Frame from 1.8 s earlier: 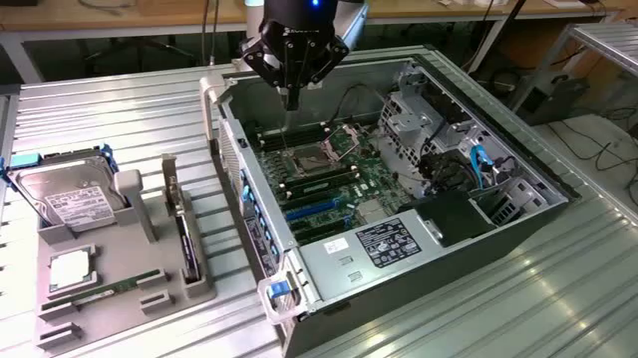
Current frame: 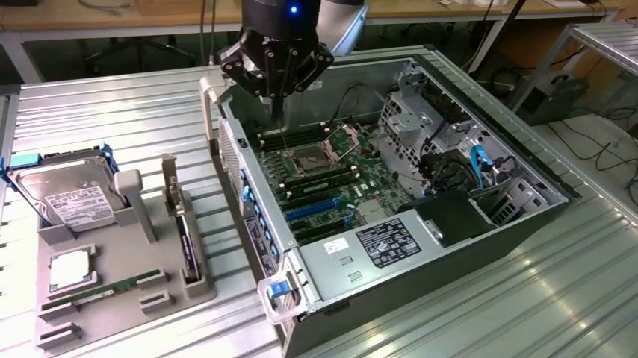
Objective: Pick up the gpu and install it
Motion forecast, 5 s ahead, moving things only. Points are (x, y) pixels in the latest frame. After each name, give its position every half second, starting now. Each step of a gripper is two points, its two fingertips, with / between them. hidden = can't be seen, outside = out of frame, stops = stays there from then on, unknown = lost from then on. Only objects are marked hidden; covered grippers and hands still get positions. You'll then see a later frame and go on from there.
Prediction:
gripper: (275, 117)/(275, 117) (252, 126)/(251, 126) (226, 140)/(225, 140) (208, 151)/(208, 151) (191, 162)/(191, 162) (182, 174)/(181, 174) (177, 182)/(176, 182) (176, 182)/(176, 182) (176, 182)/(175, 182) (179, 181)/(172, 183) (187, 180)/(163, 184)

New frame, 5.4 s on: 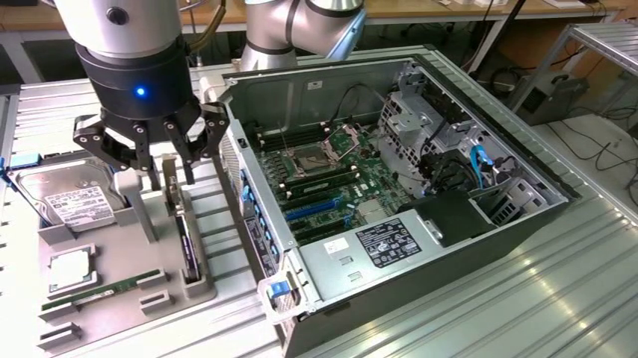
gripper: (190, 181)/(160, 186) (191, 187)/(162, 193) (191, 192)/(163, 198) (192, 197)/(163, 203) (192, 202)/(164, 208) (193, 207)/(166, 213) (194, 213)/(168, 219) (196, 219)/(170, 225) (197, 224)/(171, 230) (198, 228)/(173, 233) (198, 229)/(173, 235)

